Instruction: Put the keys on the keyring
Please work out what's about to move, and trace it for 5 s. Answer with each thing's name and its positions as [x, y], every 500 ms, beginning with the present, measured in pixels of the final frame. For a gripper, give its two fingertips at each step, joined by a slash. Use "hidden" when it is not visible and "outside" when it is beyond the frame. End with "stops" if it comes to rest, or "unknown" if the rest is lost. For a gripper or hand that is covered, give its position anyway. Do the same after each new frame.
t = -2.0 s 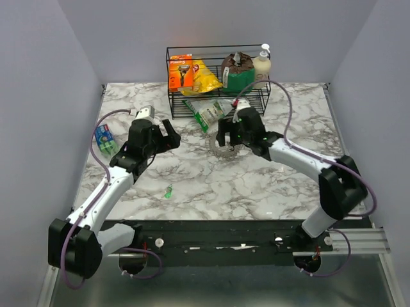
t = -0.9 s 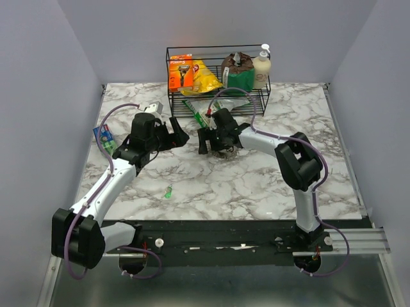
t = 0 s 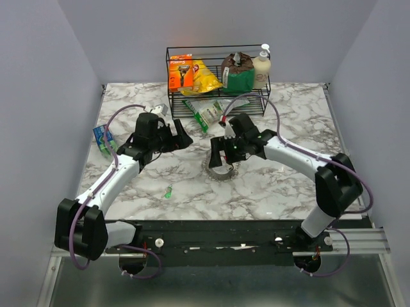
robot's left gripper: [175, 143]/[191, 140] [195, 152]/[210, 150] [205, 155]/[221, 154] [205, 155]/[220, 154] [204, 156]/[220, 155] [203, 157]/[219, 157] [202, 158]/[218, 158] [197, 158]/[214, 159] [193, 158]/[211, 160] stops
robot's right gripper: [209, 166]/[226, 163] [225, 174]/[242, 171] [235, 172]/[246, 171] [237, 177]/[246, 178] [235, 176]/[241, 177] [235, 173]/[241, 174] [230, 175]/[236, 175] [229, 168]/[236, 169] [230, 148]/[240, 149] [237, 161]/[245, 162] [235, 168]/[240, 168]

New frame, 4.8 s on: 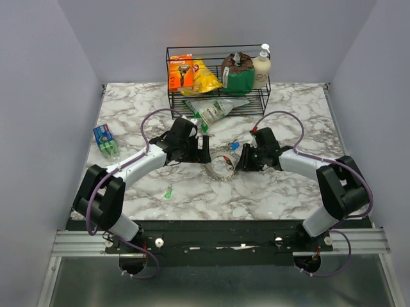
key with blue tag: [234, 145] [234, 145] [234, 145] [234, 146] [234, 146] [234, 146] hidden hidden hidden [247, 168] [247, 169]
key with black head: [231, 167] [230, 165] [230, 162] [229, 163] [228, 163] [228, 163] [228, 163] [227, 164] [224, 171] [221, 178] [220, 180]
robot's left gripper: [192, 159]/[210, 160] [192, 159]/[210, 160] [192, 160]/[210, 161] [192, 160]/[210, 161] [197, 162]/[212, 162] [217, 167]/[218, 168] [220, 170]/[220, 170] [215, 169]/[215, 169] [210, 165]/[210, 165] [212, 163]/[212, 163] [213, 163]/[213, 163]
robot's right gripper: [236, 168]/[242, 169] [236, 167]/[237, 168] [238, 165]/[238, 165] [236, 164]/[236, 164] [238, 157]/[244, 157] [236, 156]/[242, 156] [227, 153]/[227, 153] [226, 158]/[226, 158] [229, 166]/[229, 166] [223, 176]/[223, 176] [220, 173]/[220, 173]

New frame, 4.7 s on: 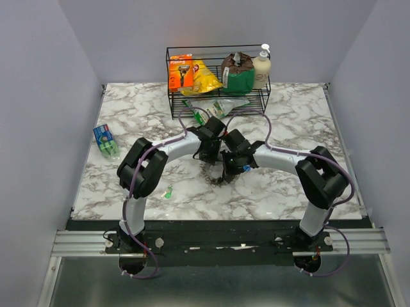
large metal keyring disc: [218, 169] [219, 169] [220, 169] [221, 169] [222, 169] [222, 169] [212, 171] [211, 174] [215, 174] [218, 174] [220, 174]
key with blue tag: [247, 168] [247, 170] [247, 171] hidden [245, 169] hidden [237, 179] [233, 187] [231, 193] stops
key with red tag: hidden hidden [227, 166] [227, 166] hidden [227, 166] [221, 168] [220, 173] hidden hidden hidden
key with black head: [220, 180] [220, 180] [221, 180] [221, 180] hidden [221, 179] [211, 181] [207, 179] [209, 178] stops
robot's left gripper: [213, 163]/[213, 163] [214, 159]/[214, 159] [210, 175]/[218, 177] [219, 180]/[225, 184] [226, 182]/[231, 184] [214, 171]/[222, 172] [194, 169]/[205, 168] [199, 162]/[210, 161] [208, 158]/[219, 158] [216, 157]/[226, 156] [209, 148]/[220, 147]
robot's right gripper: [223, 176]/[223, 176] [220, 168]/[220, 168] [225, 172]/[225, 172] [236, 167]/[236, 167] [241, 167]/[241, 167] [239, 166]/[239, 166] [229, 177]/[229, 177] [223, 186]/[223, 186] [220, 190]/[220, 190] [220, 191]/[220, 191] [215, 180]/[215, 180]

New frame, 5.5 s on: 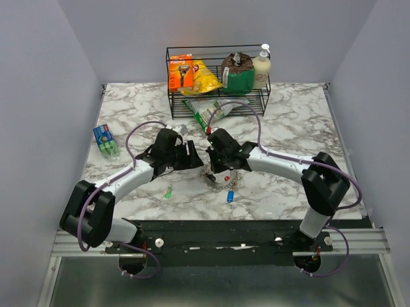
large metal keyring disc: [221, 174] [221, 174] [223, 171] [228, 165] [228, 167] [226, 171] [222, 171] [221, 172] [222, 172] [227, 172] [228, 172]
key with red tag: [227, 178] [227, 178] [228, 176] [233, 172] [232, 173] [229, 177] [224, 178] stops
key with black head: [211, 177] [211, 177] [212, 173] [218, 167] [217, 169] [213, 172] [209, 171] [209, 171] [214, 170] [221, 168] [222, 169]
robot's left gripper: [192, 164]/[203, 163] [191, 163]/[202, 162] [191, 163]/[202, 162] [191, 164]/[202, 163] [191, 165]/[202, 164] [190, 165]/[202, 164] [191, 166]/[202, 165] [198, 171]/[206, 169] [206, 165]/[208, 164] [214, 161]/[215, 161] [208, 154]/[216, 154]
robot's right gripper: [213, 168]/[213, 168] [216, 169]/[216, 169] [223, 161]/[223, 161] [234, 157]/[234, 157] [237, 165]/[237, 165] [218, 175]/[218, 175] [213, 169]/[213, 169] [227, 167]/[227, 167] [234, 171]/[234, 171] [230, 177]/[230, 177] [229, 178]/[229, 178]

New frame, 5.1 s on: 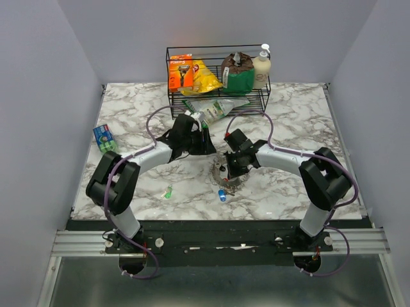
robot's left gripper: [207, 151]/[216, 151] [200, 164]/[207, 164] [204, 163]/[210, 164] [208, 171]/[213, 173] [215, 176]/[220, 179] [218, 180]/[222, 183] [216, 180]/[221, 183] [215, 182]/[220, 185] [215, 184]/[220, 186] [216, 181]/[222, 184] [218, 178]/[224, 182]
robot's right gripper: [229, 178]/[229, 178] [229, 176]/[229, 176] [222, 175]/[222, 175] [218, 175]/[221, 174] [225, 170]/[229, 169] [229, 168]/[232, 168] [228, 169]/[232, 168] stops

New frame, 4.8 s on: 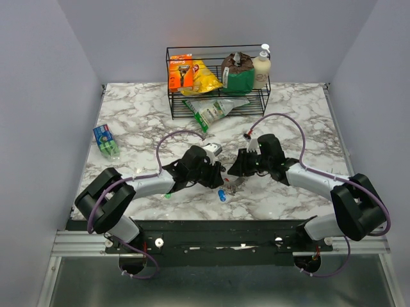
large metal keyring disc: [228, 172] [228, 172] [228, 172] [228, 172] [226, 174] [225, 177] [229, 182] [231, 195] [226, 196] [228, 195] [229, 192]
key with blue tag: [222, 194] [222, 194] [222, 194] [222, 194] [221, 189] [222, 183] [226, 189] [224, 198] hidden hidden hidden
robot's left gripper: [217, 179]/[224, 182] [218, 181]/[224, 184] [219, 184]/[222, 185] [219, 184]/[219, 184] [218, 177]/[218, 177] [222, 171]/[222, 171] [226, 177]/[226, 177] [230, 187]/[230, 187] [231, 186]/[231, 186] [232, 185]/[232, 185] [231, 182]/[231, 182]
robot's right gripper: [228, 171]/[232, 171] [228, 172]/[232, 171] [228, 172]/[232, 172] [228, 172]/[232, 171] [227, 170]/[235, 168] [230, 174]/[239, 162] [234, 184]/[237, 166] [237, 187]/[236, 169] [234, 187]/[232, 176] [232, 183]/[232, 183] [232, 181]/[232, 181]

